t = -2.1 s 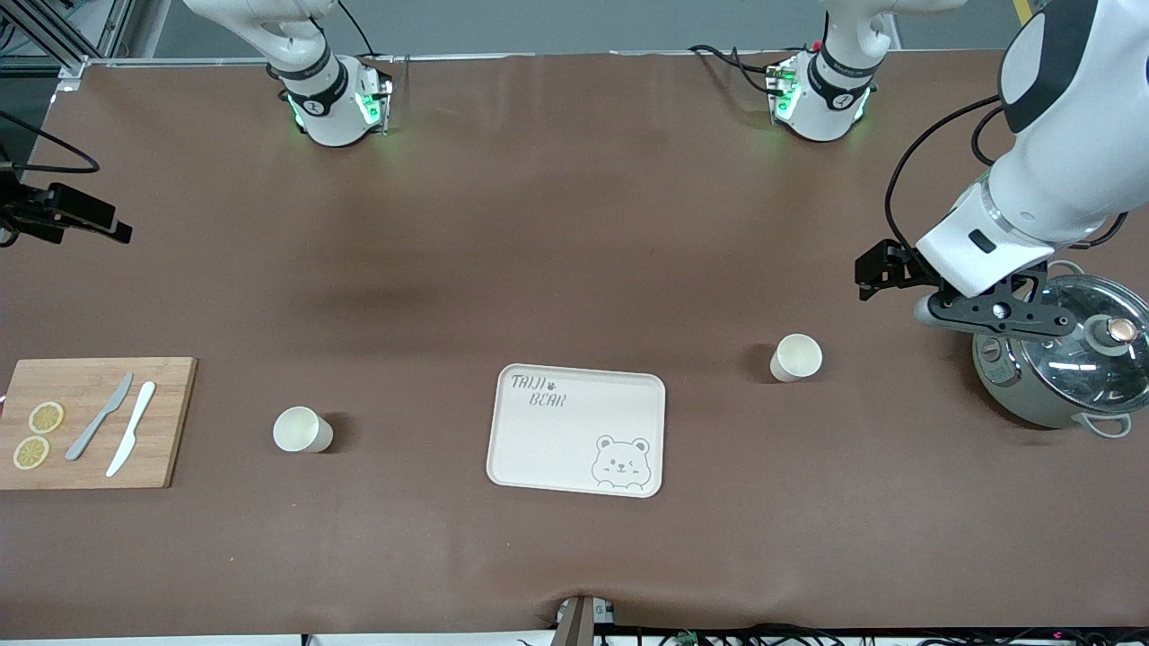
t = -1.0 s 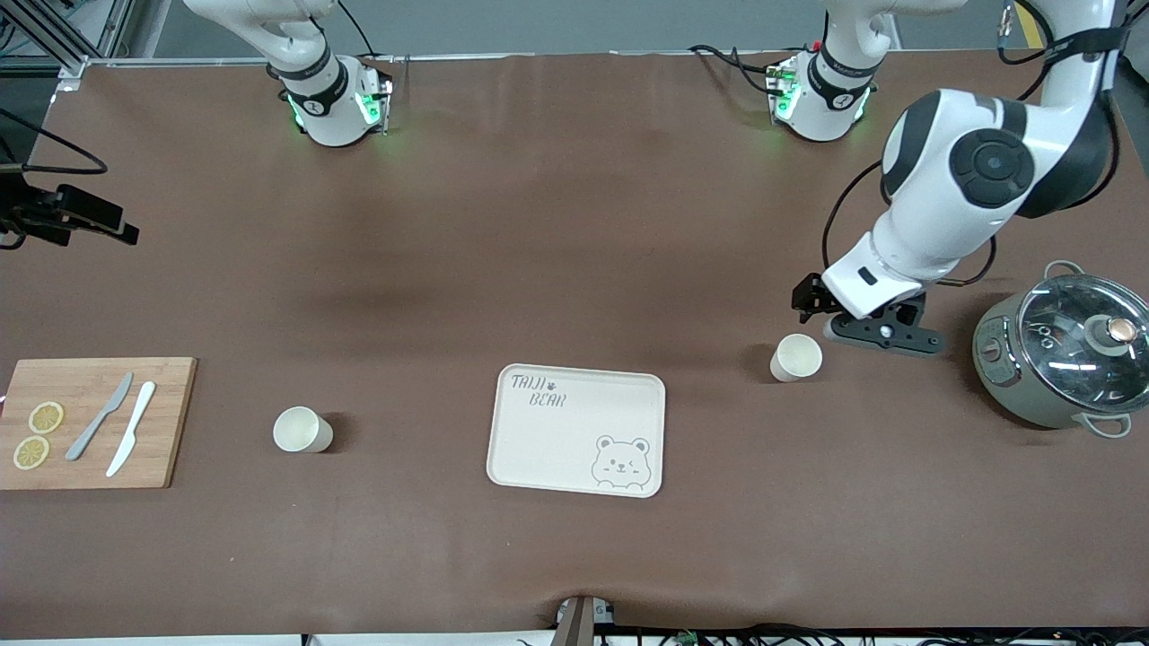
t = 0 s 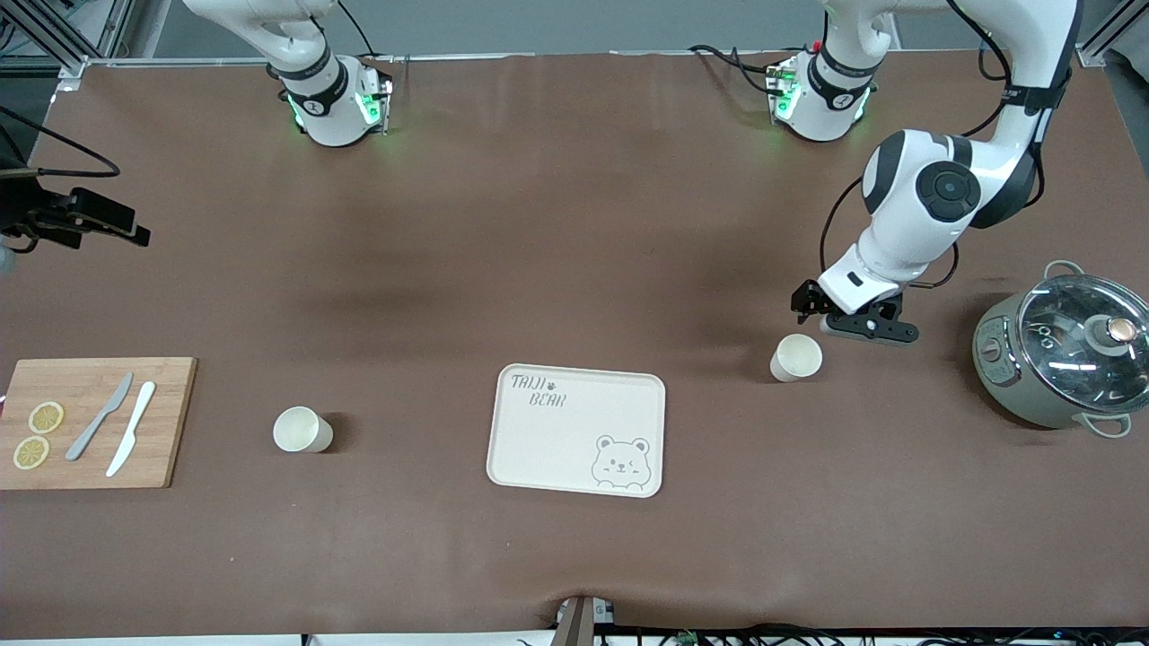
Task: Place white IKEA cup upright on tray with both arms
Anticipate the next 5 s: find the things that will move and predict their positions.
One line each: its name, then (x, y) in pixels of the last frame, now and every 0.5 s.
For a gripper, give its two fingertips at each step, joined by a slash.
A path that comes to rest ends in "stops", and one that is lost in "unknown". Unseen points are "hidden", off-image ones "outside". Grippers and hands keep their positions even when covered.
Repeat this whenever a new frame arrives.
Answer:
white cup: (795, 357) (795, 357) (795, 357) (795, 357) (795, 357) (795, 357) (795, 357) (797, 362) (800, 369) (800, 375) (758, 383)
robot's left gripper: (801, 319)/(854, 328) (793, 331)/(844, 340) (792, 336)/(841, 345) (804, 353)/(853, 364) (802, 360)/(850, 371) (799, 364)/(847, 375) (798, 363)/(846, 375) (810, 370)/(830, 374) (817, 373)/(820, 374) (818, 383)/(820, 384) (790, 395)/(793, 395)
robot's right gripper: (83, 242)/(146, 240) (65, 236)/(127, 236) (69, 238)/(131, 237) (72, 246)/(133, 246) (76, 249)/(138, 248) (77, 249)/(139, 248) (82, 250)/(143, 249) (86, 258)/(148, 256) (139, 320)/(200, 317) (193, 389)/(250, 388) (226, 418)/(279, 414)

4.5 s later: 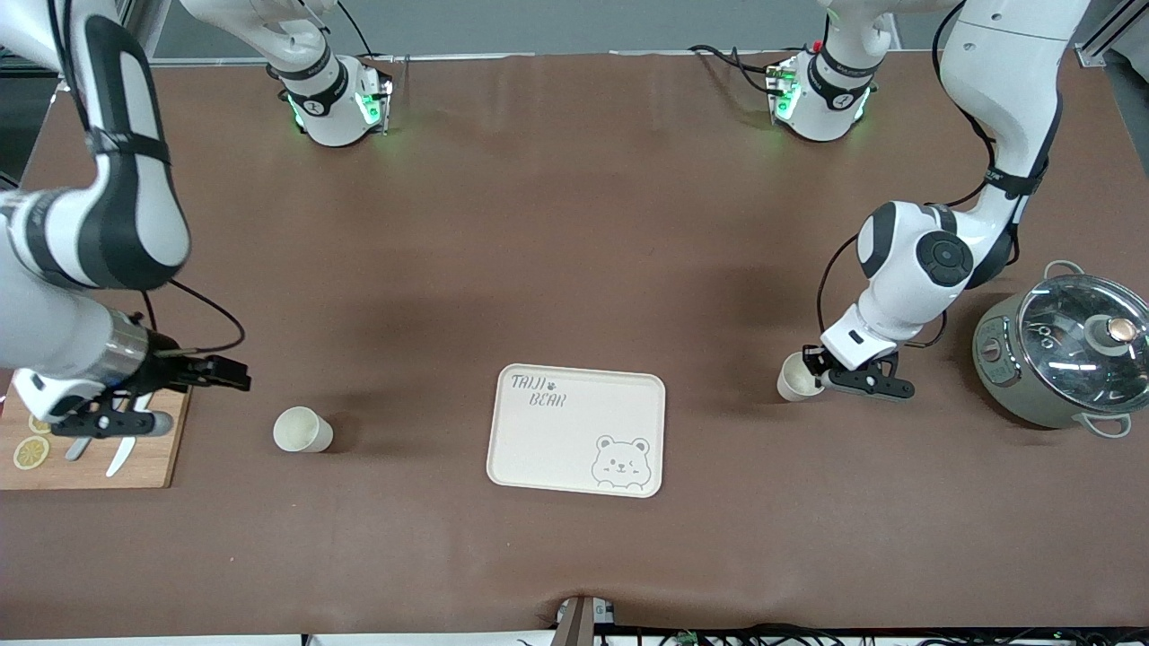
white cup: (802, 375) (760, 383) (717, 389) (673, 384) (648, 393) (644, 399) (640, 405) (636, 411) (630, 411) stops
robot's left gripper: (818, 382)/(821, 383) (791, 394)/(794, 395) (732, 393)/(735, 394) (687, 387)/(690, 387) (661, 396)/(664, 396) (647, 400)/(650, 400) (653, 411)/(656, 411) (650, 418)/(653, 418) (646, 415)/(649, 415) stops
robot's right gripper: (190, 387)/(247, 385) (226, 417)/(279, 414) (229, 428)/(281, 422) (235, 436)/(286, 429) (242, 443)/(292, 437) (250, 443)/(299, 436) (254, 443)/(303, 436) (257, 443)/(304, 436) (273, 442)/(300, 438) (284, 440)/(291, 439) (288, 442)/(290, 441)

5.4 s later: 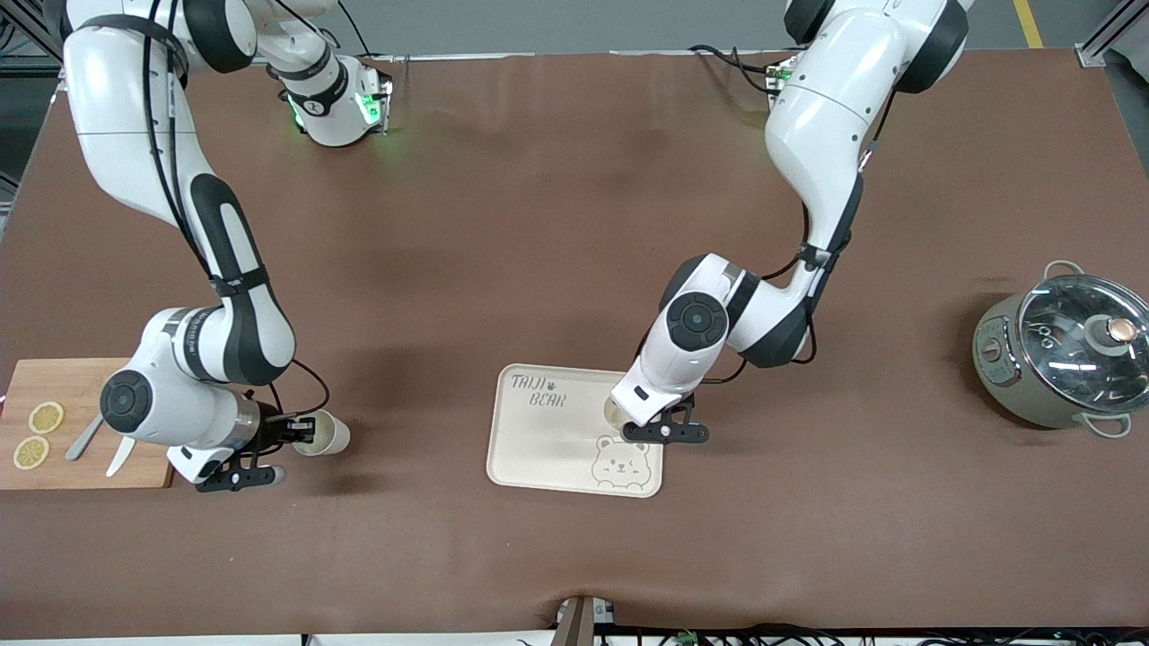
white cup: (320, 432) (349, 432) (418, 425) (458, 425) (499, 425) (523, 424) stops
robot's left gripper: (640, 412)/(646, 412) (615, 406)/(657, 407) (603, 402)/(653, 400) (614, 403)/(664, 400) (641, 403)/(693, 402) (710, 421)/(766, 423) (823, 430)/(885, 436) (848, 417)/(913, 423) (869, 351)/(941, 359) (877, 293)/(949, 301) (892, 279)/(964, 288)
robot's right gripper: (307, 438)/(309, 438) (335, 432)/(337, 433) (406, 422)/(408, 422) (458, 422)/(459, 423) (497, 420)/(499, 421) (515, 418)/(517, 419) (514, 418)/(519, 420) (498, 408)/(532, 428) (489, 409)/(530, 430) (458, 384)/(506, 404) (384, 335)/(441, 354)

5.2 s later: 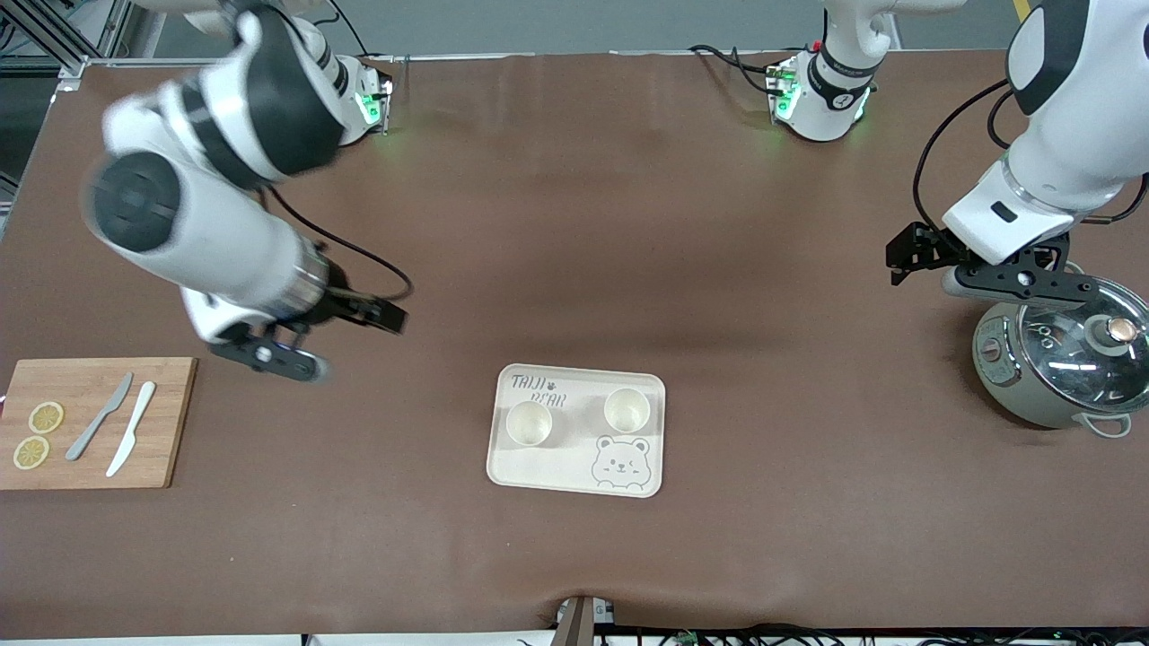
robot's left gripper: (895, 280)/(967, 290) (898, 286)/(970, 295) (911, 289)/(986, 297) (927, 288)/(1000, 294) (920, 262)/(993, 272) (919, 255)/(991, 268) (918, 255)/(991, 268) (919, 255)/(991, 268) (921, 254)/(993, 267) (929, 254)/(1003, 267) (944, 256)/(1018, 267)
robot's right gripper: (337, 308)/(398, 325) (183, 235)/(249, 241) (27, 202)/(93, 208) (16, 209)/(87, 217) (18, 215)/(91, 221) (9, 217)/(84, 224) stops

